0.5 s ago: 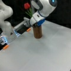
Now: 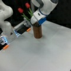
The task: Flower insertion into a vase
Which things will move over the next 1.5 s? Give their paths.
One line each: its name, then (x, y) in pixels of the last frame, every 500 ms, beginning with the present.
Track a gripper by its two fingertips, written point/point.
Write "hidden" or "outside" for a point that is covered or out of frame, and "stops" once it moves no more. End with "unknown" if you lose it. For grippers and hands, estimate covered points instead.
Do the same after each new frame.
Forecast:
gripper: (35, 21)/(40, 18) (35, 22)/(42, 18) (35, 32)/(42, 28) (32, 43)/(41, 38)

